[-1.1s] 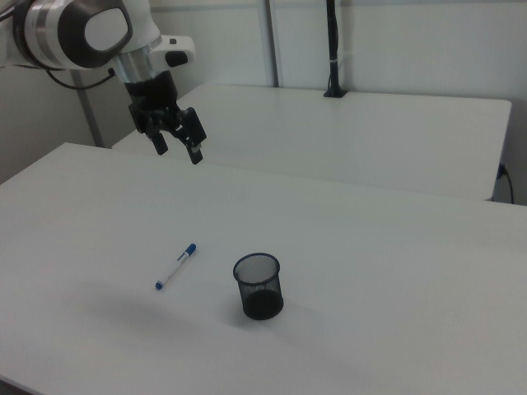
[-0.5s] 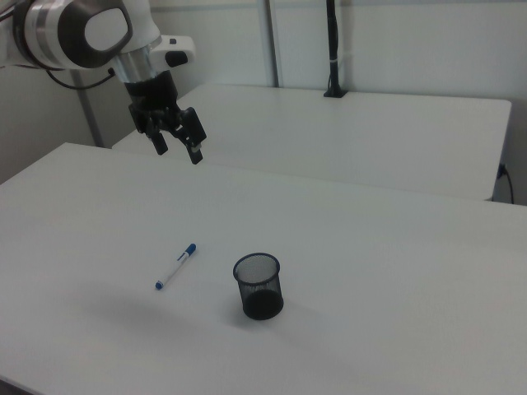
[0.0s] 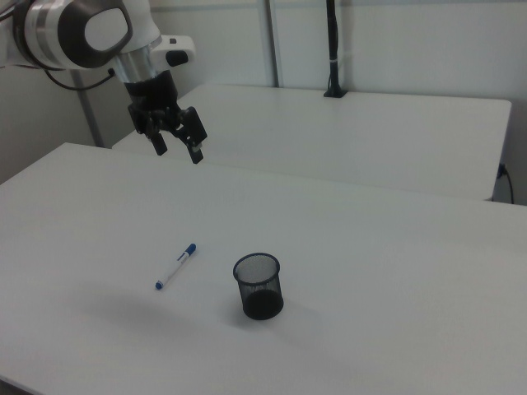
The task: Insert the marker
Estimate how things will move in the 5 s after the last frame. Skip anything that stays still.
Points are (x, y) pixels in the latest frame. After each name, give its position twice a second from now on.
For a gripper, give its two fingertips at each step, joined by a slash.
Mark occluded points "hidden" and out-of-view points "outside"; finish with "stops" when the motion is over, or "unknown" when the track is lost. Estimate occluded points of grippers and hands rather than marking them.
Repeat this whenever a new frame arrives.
blue and white marker: (176, 267) (176, 267) (176, 267) (176, 267) (176, 267) (179, 256) (182, 242) (195, 232) (224, 229) (252, 228) (267, 237)
gripper: (199, 160)/(166, 153) (200, 178)/(162, 177) (192, 209)/(157, 210) (202, 230)/(174, 228) (202, 248)/(177, 245) (200, 255)/(180, 252) (195, 248)/(189, 247) (213, 192)/(208, 191) (241, 184)/(235, 183) (269, 204)/(263, 202) (287, 209)/(280, 208)

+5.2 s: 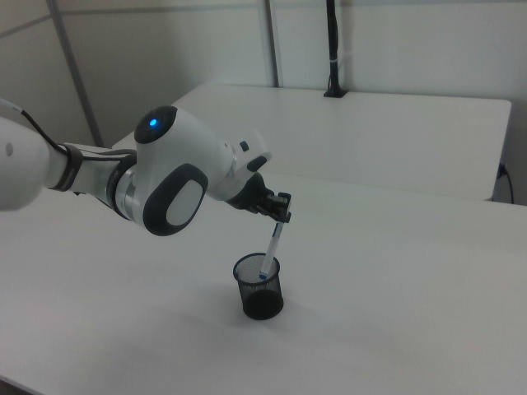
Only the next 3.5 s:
blue and white marker: (273, 242) (270, 245) (267, 255) (262, 276) stops
gripper: (288, 217)/(281, 217) (287, 224)/(280, 224) (282, 221)/(274, 221) (287, 219)/(267, 216) (287, 203)/(254, 194) (247, 185)/(219, 171) (214, 182)/(190, 167) (218, 158)/(185, 149)

